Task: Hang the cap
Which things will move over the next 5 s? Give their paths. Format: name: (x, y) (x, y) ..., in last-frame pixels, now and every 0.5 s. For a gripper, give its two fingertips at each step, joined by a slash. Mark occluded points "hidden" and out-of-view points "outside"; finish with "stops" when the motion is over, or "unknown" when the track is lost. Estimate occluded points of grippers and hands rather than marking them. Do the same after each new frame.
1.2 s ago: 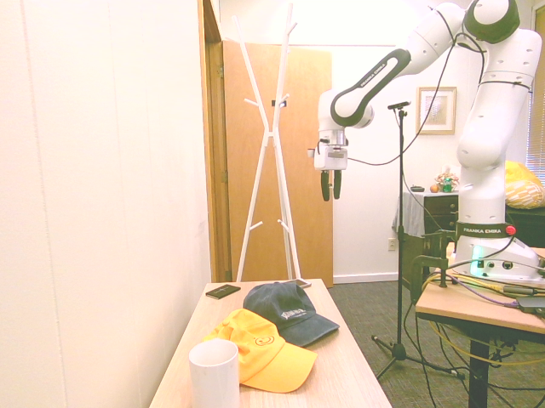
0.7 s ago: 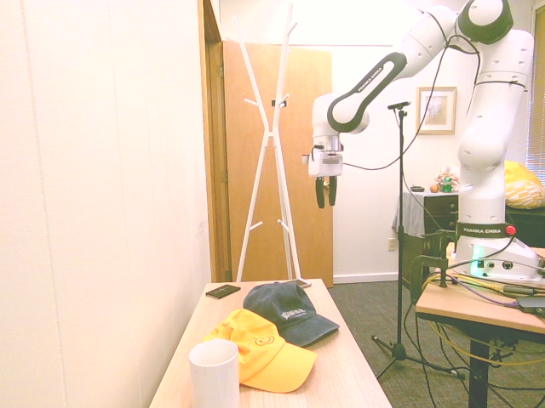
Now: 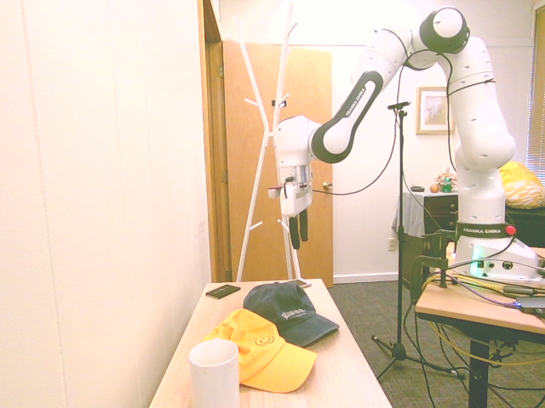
dark blue baseball cap: (289, 313) (289, 313) (287, 312) (285, 312) (283, 312) (281, 310) (274, 290) (259, 243) (250, 184) (254, 145) (261, 108)
robot gripper: (296, 250)/(305, 241) (280, 279)/(289, 269) (275, 284)/(283, 273) (270, 289)/(277, 277) (267, 291)/(273, 280) (267, 287)/(271, 282) (265, 264)/(267, 262) (259, 211)/(261, 209) (250, 159)/(251, 158) (256, 122)/(258, 121) (263, 86)/(265, 86)

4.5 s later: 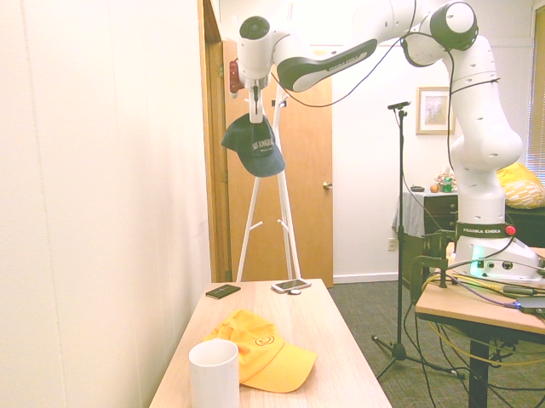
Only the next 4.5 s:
dark blue baseball cap: (254, 145) (261, 108) (271, 84) (282, 91) (285, 115) (285, 122) (285, 124) (285, 126) (284, 129) (284, 133)
robot gripper: (256, 122)/(258, 121) (263, 86)/(265, 86) (272, 63)/(274, 62) (280, 70)/(282, 69) (282, 95)/(284, 94) (283, 102)/(285, 101) (284, 103)/(286, 101) (284, 108)/(287, 99) (281, 115)/(286, 97) (273, 109)/(280, 98)

